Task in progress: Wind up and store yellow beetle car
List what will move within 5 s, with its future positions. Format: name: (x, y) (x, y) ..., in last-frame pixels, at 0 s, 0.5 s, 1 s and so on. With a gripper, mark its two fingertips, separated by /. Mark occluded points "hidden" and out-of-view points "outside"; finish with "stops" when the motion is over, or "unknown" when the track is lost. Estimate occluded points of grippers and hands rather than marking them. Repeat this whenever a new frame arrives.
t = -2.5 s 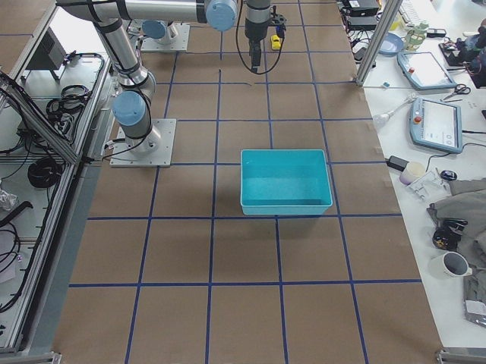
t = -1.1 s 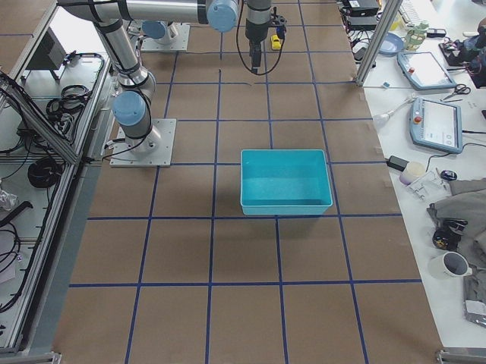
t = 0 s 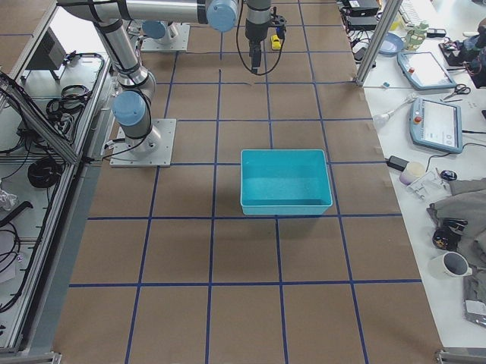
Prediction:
robot's left gripper: outside outside outside (270, 8)/(257, 15) (279, 22)/(263, 26) (283, 31)/(267, 34) (284, 30)/(268, 32) (283, 35)/(268, 35) stops

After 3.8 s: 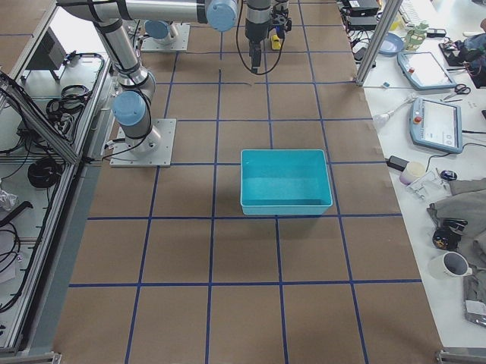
yellow beetle toy car: (276, 42) (276, 42) (276, 42) (276, 42) (276, 42) (276, 42) (276, 42) (276, 40) (276, 38) (276, 36) (276, 32)

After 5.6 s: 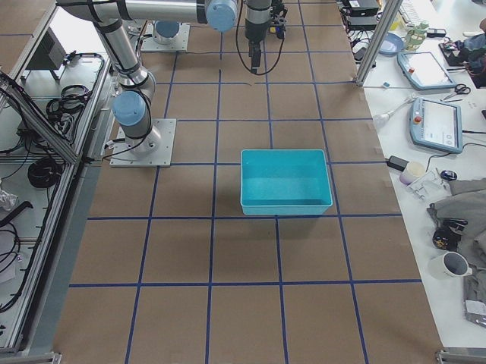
yellow beetle toy car: (275, 28) (274, 25) (275, 38) (277, 53) (279, 70) (282, 96) (286, 121) (289, 143) stops
robot's left gripper: (277, 27)/(270, 27) (276, 24)/(269, 24) (275, 22)/(268, 22) (278, 21)/(267, 21) (279, 20)/(269, 21) (283, 20)/(272, 22) (286, 15)/(274, 20) outside/(273, 6) outside outside outside
robot's right gripper: (252, 58)/(253, 73) (252, 58)/(253, 73) (252, 58)/(254, 73) (252, 58)/(253, 73) (252, 58)/(254, 73) (252, 58)/(254, 73) (252, 59)/(254, 74) (257, 73)/(263, 86) (270, 91)/(284, 102) (274, 119)/(291, 128) (277, 133)/(294, 142)

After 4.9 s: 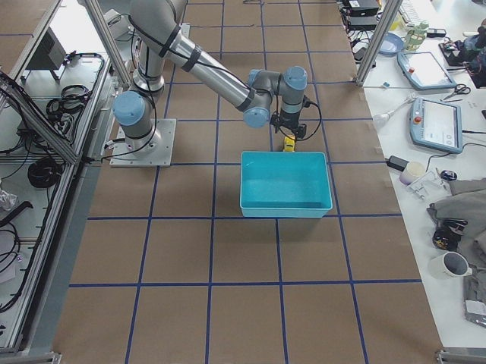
yellow beetle toy car: (289, 143) (287, 144) (286, 144) (290, 136) (291, 143) (288, 169) (287, 182) stops
robot's right gripper: (277, 132)/(294, 141) (278, 139)/(294, 148) (282, 143)/(290, 147) (289, 125)/(299, 130) (290, 136)/(301, 141) (285, 173)/(296, 177) (279, 180)/(290, 184) (280, 165)/(302, 174) (273, 132)/(288, 149) (271, 99)/(269, 118) (270, 75)/(263, 91)

